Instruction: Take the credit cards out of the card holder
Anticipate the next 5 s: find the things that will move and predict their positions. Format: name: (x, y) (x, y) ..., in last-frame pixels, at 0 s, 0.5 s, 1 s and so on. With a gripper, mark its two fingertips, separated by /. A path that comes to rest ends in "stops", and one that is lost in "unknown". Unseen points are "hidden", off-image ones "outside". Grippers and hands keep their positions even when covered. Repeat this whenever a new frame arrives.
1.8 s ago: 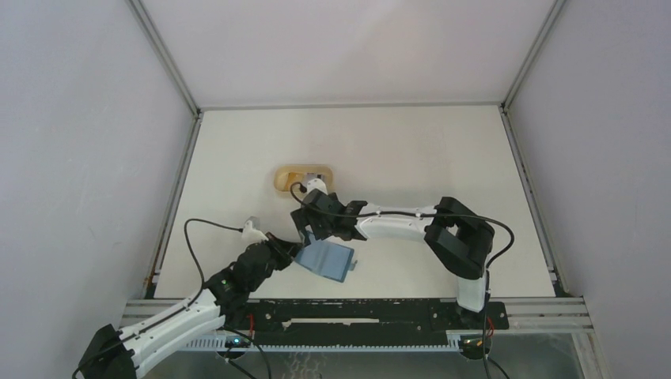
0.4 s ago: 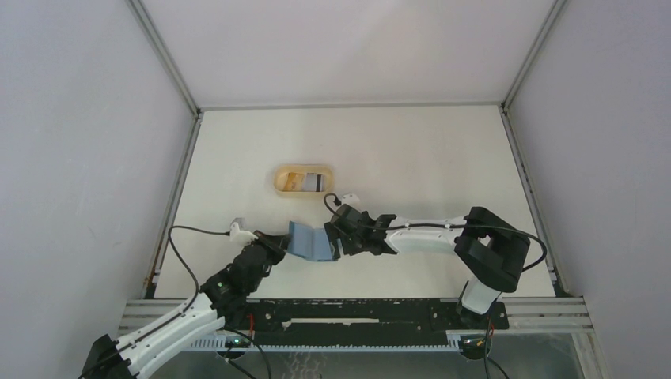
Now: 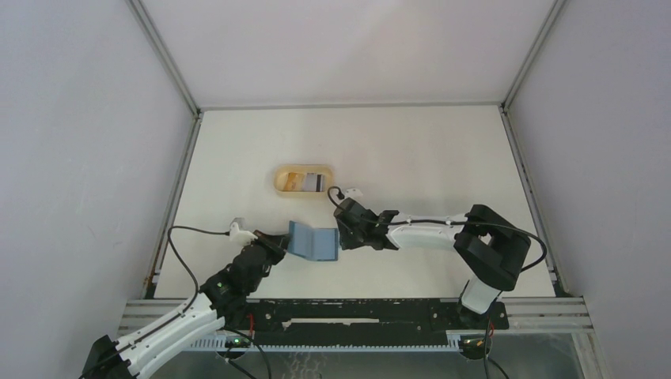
robot's right gripper: (342, 242)/(349, 240) (348, 239)/(348, 239) (348, 233)/(348, 233) (343, 220)/(343, 220) (335, 222)/(349, 218) (299, 219)/(318, 210) (296, 234)/(314, 226) (295, 235)/(314, 226) (309, 232)/(330, 219) (294, 211)/(316, 201) (302, 238)/(318, 236)

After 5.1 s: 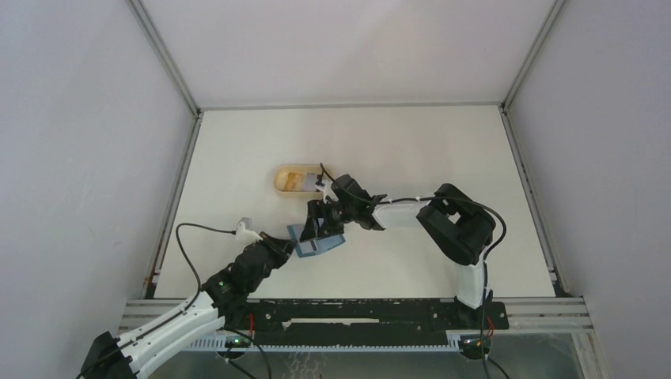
robot's right gripper: (300, 240)/(316, 238) (297, 243)/(313, 241) (296, 242)/(309, 243) (298, 250)/(309, 251) (301, 259)/(309, 259) (307, 243)/(318, 245) (308, 238)/(319, 242) (311, 240)/(313, 241) (315, 241)/(316, 242) (319, 243)/(322, 244) (305, 234)/(316, 243)

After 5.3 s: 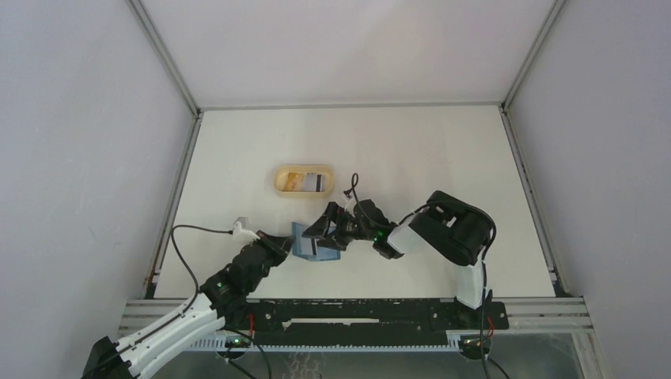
silver card with black stripe: (308, 241) (304, 244) (308, 241) (313, 240) (319, 241) (332, 233) (317, 197) (311, 178) stops
robot's right gripper: (303, 235)/(317, 243) (294, 241)/(309, 247) (302, 240)/(313, 246) (318, 242)/(323, 245) (326, 241)/(326, 241) (340, 235)/(340, 235) (329, 195)/(329, 195) (312, 179)/(312, 179) (322, 179)/(322, 179) (321, 179)/(330, 181) (307, 234)/(331, 224)

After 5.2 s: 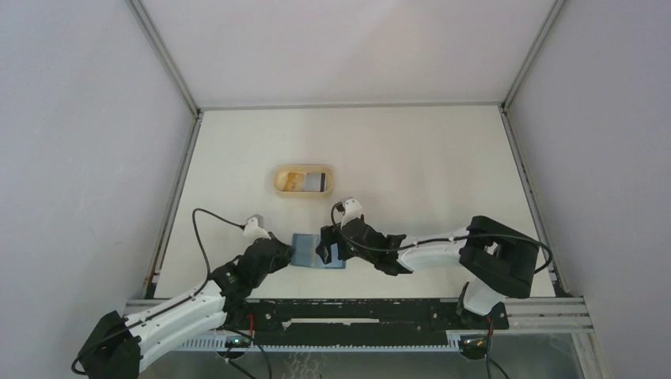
blue card holder: (318, 251) (320, 252) (320, 253) (320, 253) (320, 253) (318, 254) (324, 255) (333, 256) (326, 255) (320, 255) (320, 255)
robot's left gripper: (293, 248)/(293, 248) (295, 249)/(295, 249) (296, 246)/(296, 246) (296, 243)/(296, 243) (297, 243)/(297, 243) (298, 235)/(298, 235) (303, 239)/(303, 239) (311, 241)/(311, 241) (309, 240)/(309, 240) (309, 237)/(309, 237) (321, 246)/(321, 246)
robot's right gripper: (318, 249)/(341, 240) (313, 239)/(335, 235) (312, 233)/(329, 233) (310, 234)/(325, 235) (310, 234)/(325, 235) (320, 242)/(337, 240) (336, 240)/(355, 238) (337, 236)/(355, 234) (329, 248)/(347, 246) (320, 257)/(336, 257) (327, 254)/(339, 257)

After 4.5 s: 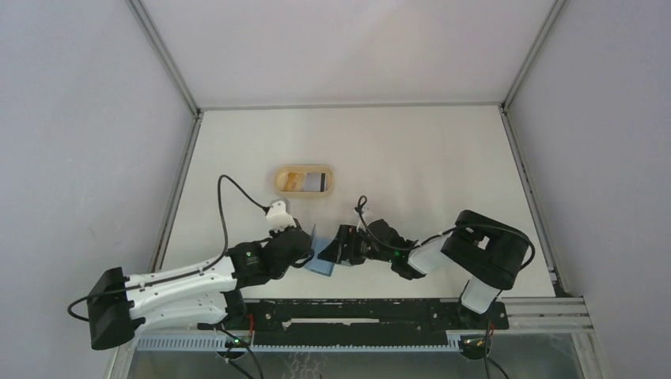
blue card holder: (320, 254) (320, 255) (316, 256) (320, 258) (320, 258) (319, 257) (315, 252) (311, 244) (310, 236) (320, 228) (320, 227)
robot's left gripper: (310, 237)/(310, 237) (320, 246)/(320, 246) (298, 243)/(298, 243) (292, 252)/(292, 252) (290, 256)/(295, 254) (296, 252)/(298, 251) (296, 250)/(296, 250) (293, 235)/(293, 235) (297, 228)/(297, 228) (302, 223)/(302, 223) (304, 221)/(304, 221)
robot's right gripper: (319, 256)/(335, 256) (329, 255)/(341, 257) (318, 243)/(332, 240) (310, 263)/(326, 262) (307, 263)/(320, 264) (307, 264)/(320, 265) (312, 264)/(324, 265) (312, 252)/(322, 252) (313, 245)/(319, 242) (313, 244)/(319, 238) (315, 235)/(321, 231)

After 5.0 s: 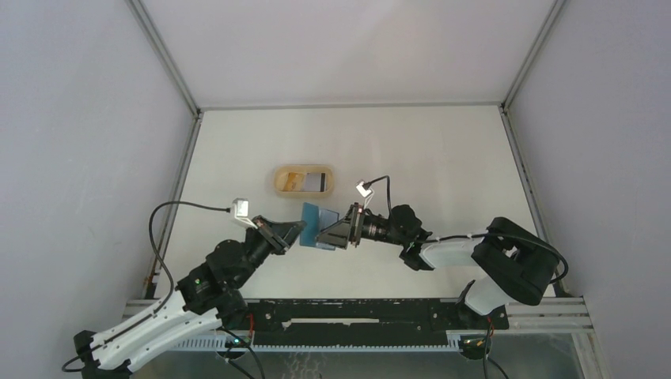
blue card holder: (320, 227) (320, 225) (320, 222) (322, 220) (325, 219) (325, 218) (319, 224) (307, 230) (298, 238) (301, 243) (301, 243)
orange card: hidden hidden hidden (313, 220) (313, 219) (313, 219) (319, 222) (325, 221) (312, 194) (290, 159) (292, 167)
robot's left gripper: (304, 221)/(304, 221) (305, 220)/(305, 220) (301, 218)/(301, 218) (301, 216)/(301, 216) (301, 217)/(301, 217) (301, 218)/(301, 218) (292, 223)/(292, 223) (285, 229)/(285, 229) (284, 240)/(284, 240) (266, 235)/(283, 225) (252, 216)/(276, 202)
robot's right gripper: (315, 235)/(321, 231) (317, 232)/(320, 226) (319, 229)/(319, 224) (321, 223)/(321, 221) (322, 220)/(322, 219) (320, 218)/(320, 218) (326, 215)/(326, 215) (334, 218)/(334, 218) (323, 182)/(323, 182) (297, 151)/(297, 151) (298, 164)/(298, 164)

